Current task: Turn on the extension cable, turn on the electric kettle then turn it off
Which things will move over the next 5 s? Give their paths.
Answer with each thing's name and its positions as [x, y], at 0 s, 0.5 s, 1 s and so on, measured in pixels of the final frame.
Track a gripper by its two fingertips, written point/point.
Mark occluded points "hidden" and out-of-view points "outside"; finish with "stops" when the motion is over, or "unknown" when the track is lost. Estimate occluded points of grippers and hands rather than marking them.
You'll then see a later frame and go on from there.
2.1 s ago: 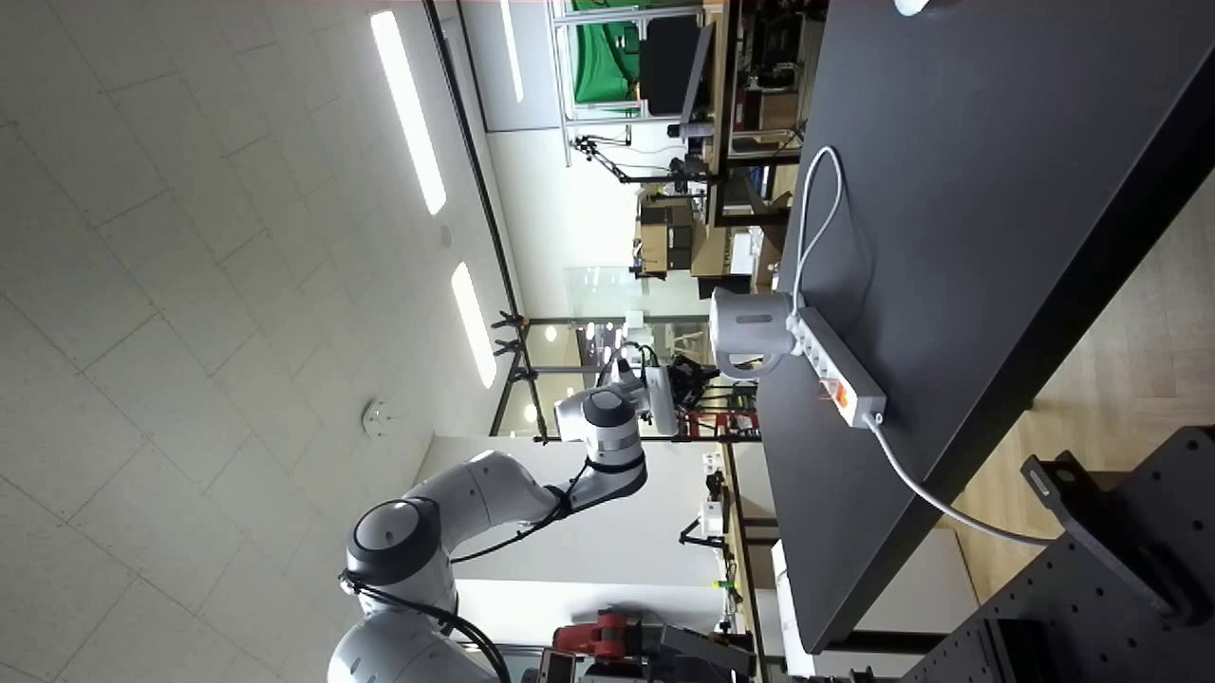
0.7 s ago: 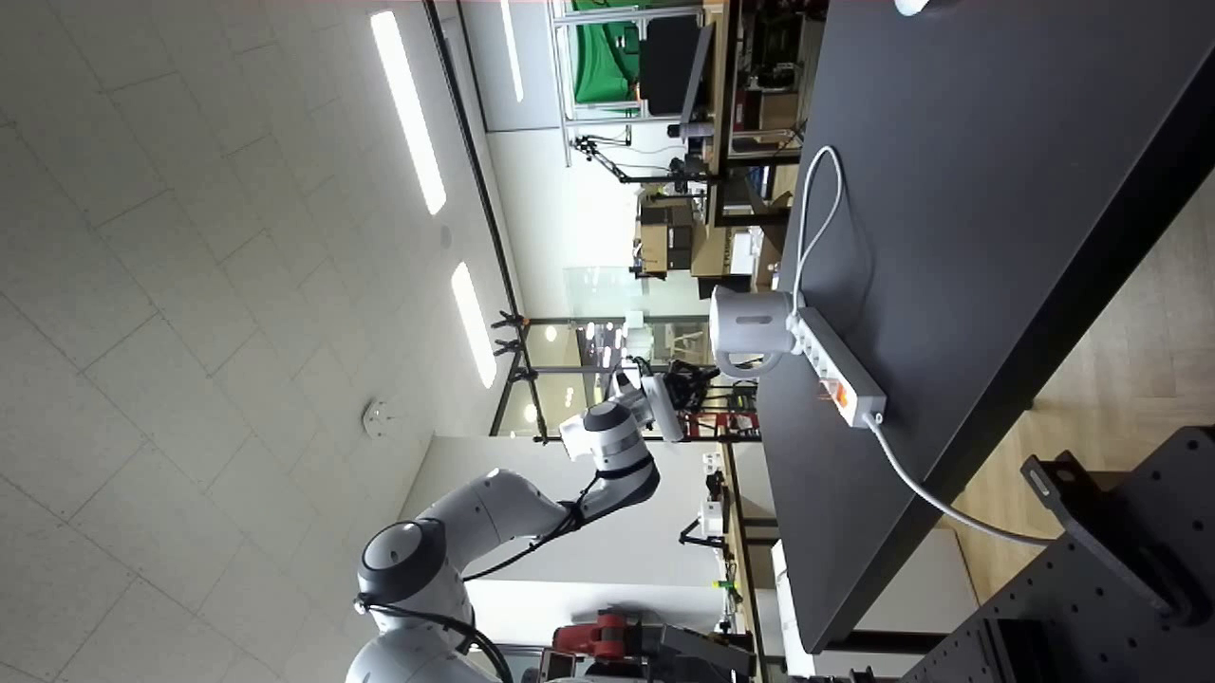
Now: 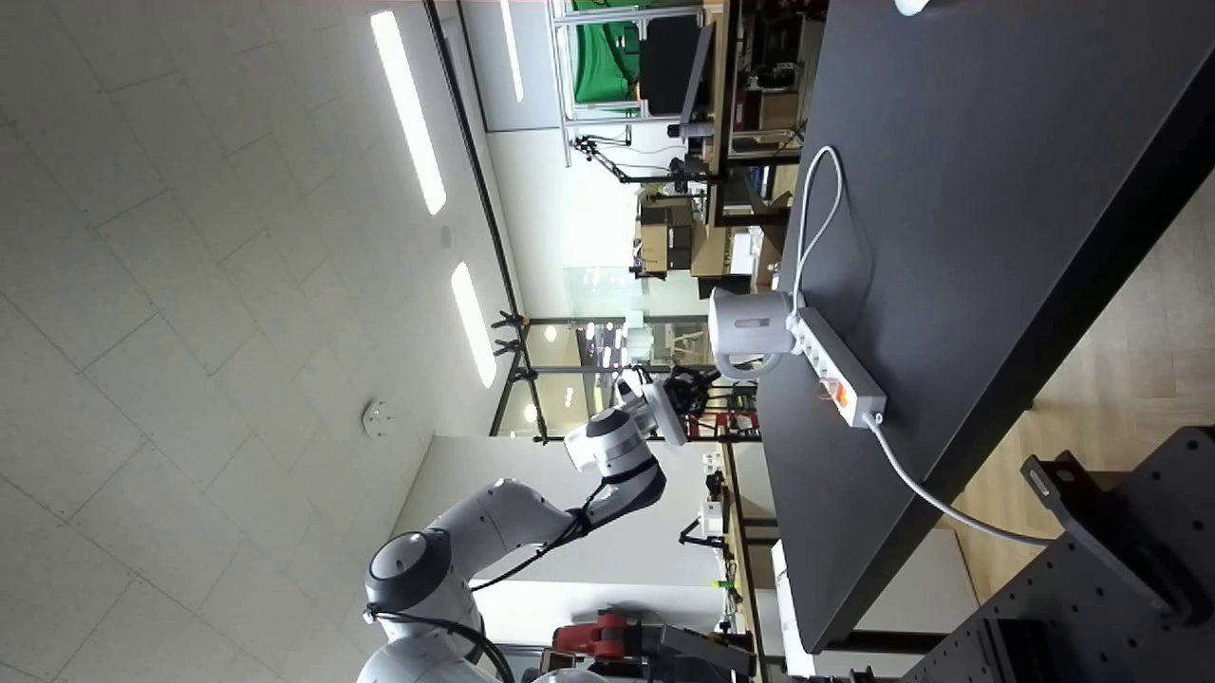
gripper: [716, 376]/[716, 376] [719, 381]/[719, 381] [718, 380]/[718, 381] [716, 372]/[717, 372] [718, 369]/[718, 370] [719, 369]/[719, 370] [716, 366]/[716, 367] [689, 349]/[689, 350] [674, 337]/[677, 341] [664, 321]/[678, 341] [654, 317]/[674, 348]

